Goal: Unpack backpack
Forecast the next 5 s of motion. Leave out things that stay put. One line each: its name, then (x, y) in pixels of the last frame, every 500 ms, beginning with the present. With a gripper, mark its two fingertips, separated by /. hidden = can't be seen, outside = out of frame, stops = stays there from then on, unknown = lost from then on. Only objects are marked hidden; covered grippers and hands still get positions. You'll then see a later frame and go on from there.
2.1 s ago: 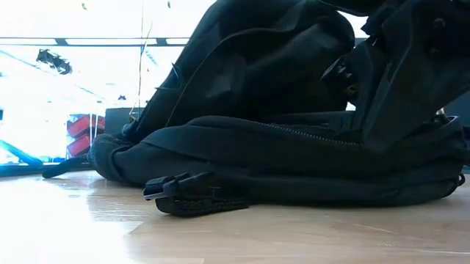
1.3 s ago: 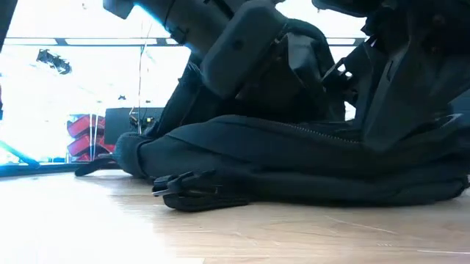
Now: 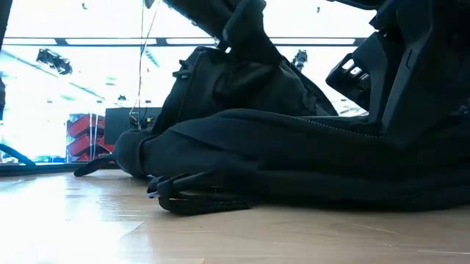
black backpack: (290, 145) (290, 149) (294, 141) (299, 133) (301, 128) (301, 128) (301, 128) (301, 128) (297, 128) (288, 130) (262, 140)
robot's left gripper: (273, 60)/(281, 60) (203, 82)/(207, 78) (183, 83)/(186, 78) (199, 9)/(198, 4) outside (244, 5)/outside outside outside (288, 74)/(294, 75) (264, 44)/(265, 44) (229, 95)/(230, 95)
robot's right gripper: (396, 144)/(396, 144) (390, 135)/(389, 135) (391, 132)/(390, 132) (387, 132)/(387, 133) (386, 130)/(384, 131) (376, 128)/(374, 129) (366, 128)/(364, 129) (347, 123)/(346, 124) (342, 124)/(341, 125) (366, 124)/(365, 124) (404, 136)/(404, 136)

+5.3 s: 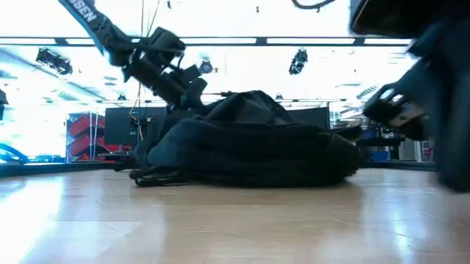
black backpack: (246, 145) (249, 147) (251, 149) (265, 150) (268, 147) (264, 147) (260, 149) stops
robot's left gripper: (212, 119)/(213, 119) (211, 125)/(212, 125) (207, 142)/(207, 142) (214, 148)/(216, 145) (218, 95)/(218, 89) (223, 29)/(218, 19) (231, 109)/(231, 109) (234, 124)/(235, 126) stops
robot's right gripper: outside (315, 37)/(315, 37) (259, 84)/(259, 84) (252, 147)/(252, 147) (251, 156)/(251, 156) (249, 156)/(249, 156) (242, 153)/(242, 153) (242, 138)/(242, 139) (275, 88)/(275, 89) (337, 134)/(337, 134) (349, 125)/(349, 128)

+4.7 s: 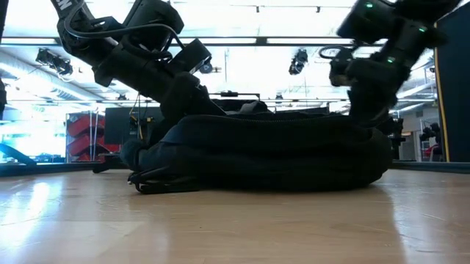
black backpack: (257, 150) (257, 150) (257, 150) (257, 150) (254, 150) (249, 150) (245, 141) (243, 138) (243, 136) (246, 133) (248, 132)
robot's left gripper: (234, 123)/(235, 125) (234, 124)/(235, 126) (234, 124)/(235, 126) (234, 124)/(235, 126) (234, 124)/(235, 126) (231, 129)/(232, 131) (238, 115)/(234, 121) (260, 131)/(252, 150) (249, 137)/(233, 167) (259, 130)/(246, 160) (268, 132)/(260, 155)
robot's right gripper: (343, 139)/(343, 140) (346, 101)/(346, 106) (372, 106)/(371, 124) (358, 114)/(358, 135) (319, 117)/(321, 135) (310, 123)/(312, 139) (311, 125)/(313, 141) stops

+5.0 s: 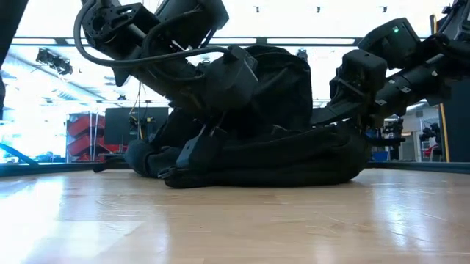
black backpack: (248, 132) (243, 132) (238, 132) (229, 133) (222, 134) (216, 135) (211, 135) (207, 135) (200, 135) (195, 135) (195, 135)
black holder with colored markers: (261, 145) (265, 143) (272, 138) (279, 129) (279, 116) (278, 102) (272, 93) (265, 85) (249, 84) (235, 87) (236, 86)
red-capped marker: hidden hidden hidden hidden hidden (329, 105) (325, 90) (319, 71) (301, 64) (284, 64) (277, 59)
robot's left gripper: (268, 132)/(260, 155) (265, 135)/(260, 155) (265, 130)/(261, 150) (271, 120)/(270, 139) (270, 99)/(272, 117) (259, 95)/(263, 111) (257, 77)/(264, 88) (260, 69)/(267, 77) (221, 74)/(226, 77) stops
robot's right gripper: (312, 127)/(313, 142) (311, 127)/(313, 142) (312, 123)/(313, 140) (311, 125)/(312, 141) (320, 147)/(324, 161) (316, 142)/(320, 156) (312, 135)/(315, 149) (308, 125)/(310, 140) (301, 86)/(299, 104) (325, 54)/(316, 76) (312, 63)/(308, 76)

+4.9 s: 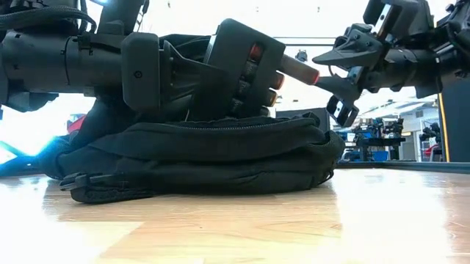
black holder with colored markers: (235, 87) (239, 83) (242, 81) (243, 79) (243, 79) (243, 79) (243, 73) (242, 66) (250, 63) (251, 62) (254, 46)
red-capped marker: (282, 64) (257, 40) (256, 40) (257, 39) (257, 39) (257, 39) (252, 30) (248, 21) (235, 12) (236, 15) hidden
robot's left gripper: (220, 76)/(226, 78) (221, 74)/(227, 76) (225, 70)/(231, 71) (225, 68)/(232, 69) (225, 68)/(232, 68) (225, 68)/(232, 68) (225, 67)/(231, 66) (225, 66)/(231, 66) (226, 68)/(232, 67) (229, 64)/(235, 62) (231, 47)/(238, 42)
robot's right gripper: (312, 63)/(307, 77) (281, 32)/(281, 32) (265, 14)/(265, 16) outside (268, 62)/(268, 65) (297, 102)/(296, 106) (280, 66)/(279, 70) (274, 43)/(273, 48) (261, 5)/(260, 11) (262, 9)/(261, 16) outside

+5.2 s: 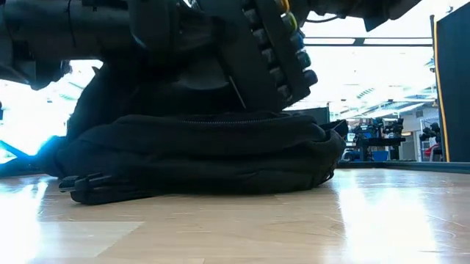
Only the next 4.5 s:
black backpack: (193, 126) (184, 106) (182, 94) (181, 93) (182, 93) (182, 91) (183, 89) (182, 90) (175, 98) (167, 106)
black holder with colored markers: (254, 40) (261, 0) hidden hidden hidden hidden hidden hidden hidden (312, 2)
robot's left gripper: (230, 30)/(236, 23) outside outside outside outside outside outside outside outside outside

